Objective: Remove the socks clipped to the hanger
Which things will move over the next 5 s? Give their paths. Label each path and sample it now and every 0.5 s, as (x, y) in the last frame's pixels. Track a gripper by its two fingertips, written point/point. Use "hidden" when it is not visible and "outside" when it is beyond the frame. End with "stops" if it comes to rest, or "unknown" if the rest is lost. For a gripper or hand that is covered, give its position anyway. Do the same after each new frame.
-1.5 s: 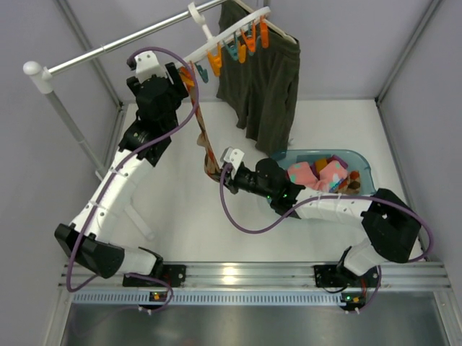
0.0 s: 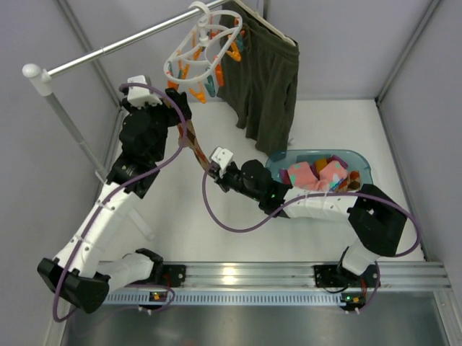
argyle sock: (193, 141) (191, 132) (189, 130) (195, 133) (194, 133) (197, 134) (214, 135) (219, 136) (219, 138) (221, 143) (228, 165)
white clip hanger: (204, 51) (203, 49) (209, 43) (227, 41) (218, 45) (208, 48) stops
robot's left gripper: (156, 99)/(184, 93) (154, 93)/(181, 86) (155, 82)/(182, 77) (158, 80)/(186, 76) (161, 100)/(190, 94) (145, 110)/(174, 103) (167, 108)/(188, 109) (176, 84)/(187, 93) (185, 77)/(190, 87) (201, 81)/(204, 91) (202, 79)/(203, 81)
robot's right gripper: (206, 171)/(206, 171) (202, 168)/(202, 168) (199, 172)/(199, 172) (198, 175)/(198, 175) (201, 178)/(201, 178) (212, 172)/(212, 172) (239, 168)/(239, 168) (242, 176)/(242, 176) (241, 180)/(241, 180) (239, 182)/(239, 182) (239, 184)/(239, 184)

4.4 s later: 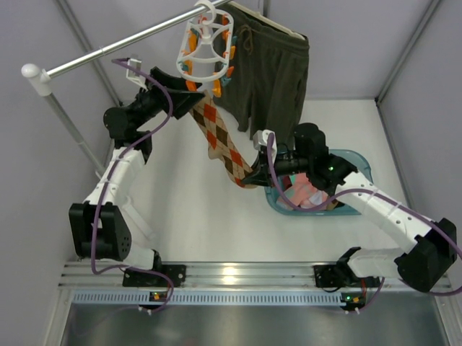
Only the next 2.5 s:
argyle sock: (220, 140) (227, 162) (269, 182) (296, 191) (317, 196) (328, 186)
robot's left gripper: (200, 82)/(203, 92) (202, 79)/(203, 81) (199, 91)/(204, 99) (169, 131)/(184, 126) (138, 171)/(163, 165) (127, 184)/(155, 181)
robot's right gripper: (239, 181)/(239, 181) (238, 183)/(238, 183) (271, 178)/(271, 178) (303, 165)/(303, 165) (303, 180)/(313, 183) (315, 143)/(342, 142)

